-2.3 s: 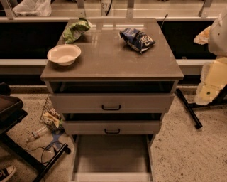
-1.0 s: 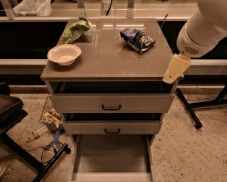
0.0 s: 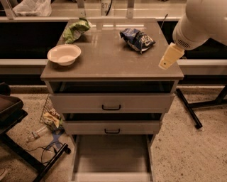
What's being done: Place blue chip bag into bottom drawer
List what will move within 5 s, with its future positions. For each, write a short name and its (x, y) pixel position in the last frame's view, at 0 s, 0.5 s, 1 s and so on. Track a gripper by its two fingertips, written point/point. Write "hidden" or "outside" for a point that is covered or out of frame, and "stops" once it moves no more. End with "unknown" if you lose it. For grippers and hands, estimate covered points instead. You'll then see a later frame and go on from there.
blue chip bag: (137, 40) (137, 40) (137, 40) (137, 40) (137, 40) (137, 40) (135, 41) (140, 36) (144, 31) (154, 31) (177, 41)
robot gripper: (162, 68)/(176, 37) (149, 60)/(165, 33) (130, 47)/(146, 26) (122, 44)/(137, 26) (121, 44)/(134, 28) (125, 39)/(132, 32) (127, 38)/(131, 34) (131, 33)/(135, 29) (135, 28)/(139, 24) (145, 27)/(149, 23) (168, 36)/(171, 31)

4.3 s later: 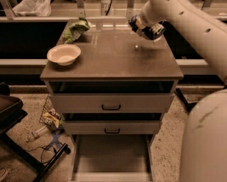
blue chip bag: (146, 28) (169, 38) (192, 47) (202, 84) (208, 102) (202, 114) (185, 138) (171, 157) (163, 158) (150, 155) (131, 153)
robot gripper: (138, 24)/(141, 20) (160, 33)/(164, 28) (183, 42)/(187, 37) (194, 79)/(197, 74) (200, 98)/(203, 93) (195, 109)/(199, 105) (181, 133)/(185, 129) (168, 154)/(171, 150) (160, 155)/(163, 151) (147, 152)/(150, 148) (128, 149)/(132, 146)

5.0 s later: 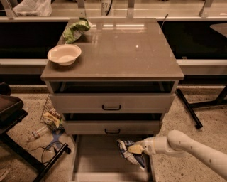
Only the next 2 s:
blue chip bag: (131, 153) (123, 155) (119, 155) (117, 155) (115, 154)
robot gripper: (128, 149)/(132, 146) (120, 152)/(124, 148) (116, 152)/(119, 149) (113, 152)/(116, 149) (110, 151)/(113, 148)

